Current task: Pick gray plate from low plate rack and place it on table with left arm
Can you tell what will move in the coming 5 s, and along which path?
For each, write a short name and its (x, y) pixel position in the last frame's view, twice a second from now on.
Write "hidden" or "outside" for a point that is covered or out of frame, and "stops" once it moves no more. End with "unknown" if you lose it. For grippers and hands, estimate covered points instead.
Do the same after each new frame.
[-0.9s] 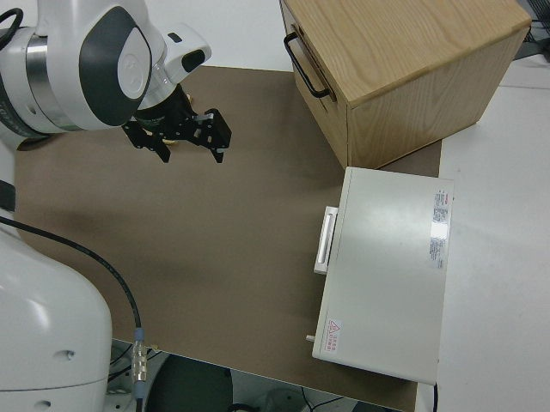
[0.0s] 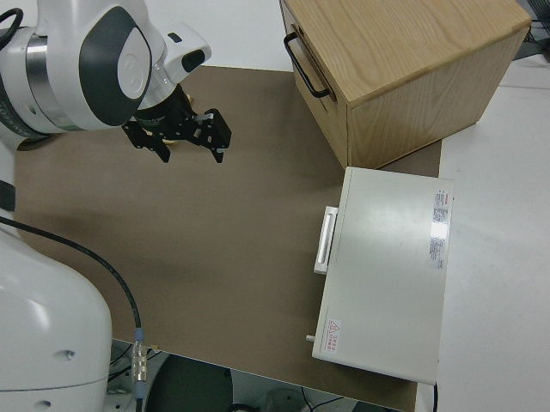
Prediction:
gray plate: hidden hidden hidden hidden hidden hidden hidden (18, 214) (28, 214) (34, 215) (38, 215)

